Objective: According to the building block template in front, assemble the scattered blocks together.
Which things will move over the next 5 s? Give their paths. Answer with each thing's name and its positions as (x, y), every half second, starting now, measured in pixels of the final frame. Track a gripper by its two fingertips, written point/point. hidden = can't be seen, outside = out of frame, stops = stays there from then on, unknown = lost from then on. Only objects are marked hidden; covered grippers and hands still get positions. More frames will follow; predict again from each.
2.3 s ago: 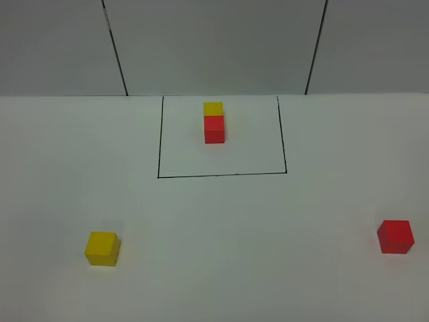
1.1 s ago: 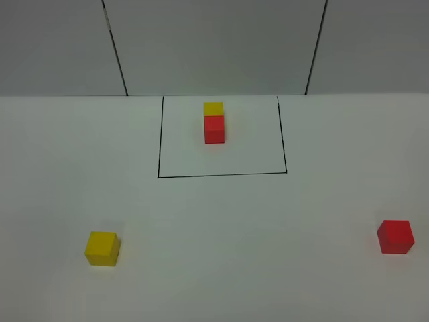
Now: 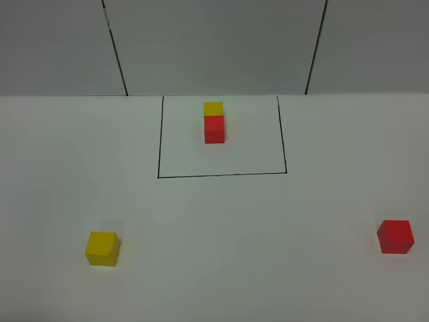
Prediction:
yellow cube: (103, 249) (103, 249) (103, 249) (103, 249) (103, 249) (102, 249) (102, 249) (103, 239) (122, 211) (157, 181) (180, 185)
left gripper: outside (1, 254)/(30, 237) (39, 227)/(98, 233) (68, 245)/(123, 247) (69, 253)/(122, 256) (72, 262)/(122, 265) (81, 260)/(119, 262) (85, 246)/(116, 250) (111, 224)/(131, 216) (154, 205)/(161, 176) (171, 210)/(182, 180)

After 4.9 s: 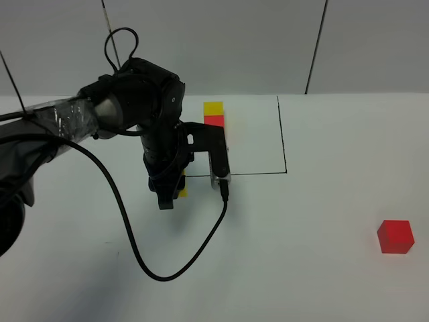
yellow cube: (175, 181) (196, 196) stops
left gripper: (166, 207)/(177, 177) (184, 218)/(197, 190) (185, 219)/(198, 189) (186, 220)/(198, 189) (187, 221)/(199, 188) (195, 201)/(202, 178) (145, 179)/(161, 164) (63, 155)/(96, 148) (0, 135)/(34, 134) outside outside

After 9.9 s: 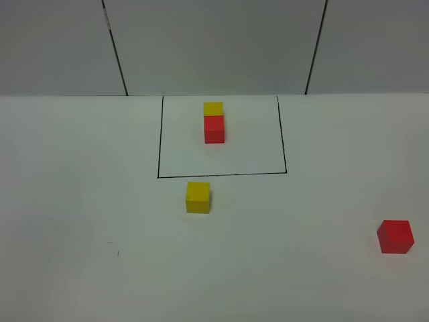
red cube: (395, 237) (395, 237) (395, 237) (395, 237) (395, 237) (394, 234) (372, 215) (288, 175) (241, 175) (234, 200) (231, 204)
right gripper: outside (404, 254)/(428, 256) (374, 240)/(428, 237) (367, 241)/(424, 239) (367, 250)/(420, 249) (374, 245)/(411, 245) (364, 230)/(388, 222) (298, 203)/(292, 172) (252, 200)/(243, 171) (243, 219)/(236, 193) (237, 222)/(233, 195)

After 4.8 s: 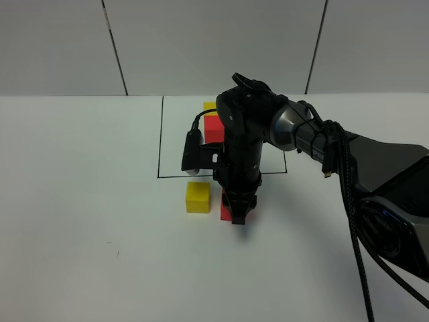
red cube: (233, 205) (229, 202) (225, 200) (222, 199) stops
right gripper: (238, 223)/(234, 196) (235, 221)/(230, 194) (232, 220)/(227, 192) (230, 219)/(225, 191) (232, 219)/(225, 191) (233, 219)/(225, 191) (229, 223)/(223, 188) (231, 174)/(223, 150) (276, 139)/(261, 123) (284, 141)/(269, 127) (264, 156)/(254, 135)

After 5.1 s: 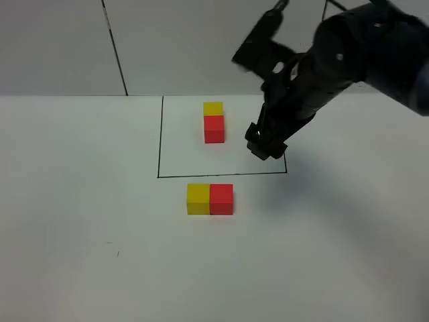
yellow cube: (198, 199) (198, 199) (198, 200) (198, 200) (198, 201) hidden hidden hidden hidden hidden (220, 196)
red cube: (221, 199) (221, 199) (221, 200) (221, 202) (221, 203) (227, 199) (233, 195) (229, 201) (226, 207) (222, 213) (222, 213)
right gripper: (260, 158)/(251, 137) (221, 192)/(214, 173) (217, 204)/(212, 180) (213, 215)/(211, 187) (208, 227)/(209, 194) (213, 211)/(228, 193) (217, 196)/(247, 192) (214, 202)/(244, 198) (211, 208)/(240, 204) (208, 213)/(236, 210) (195, 215)/(245, 211)

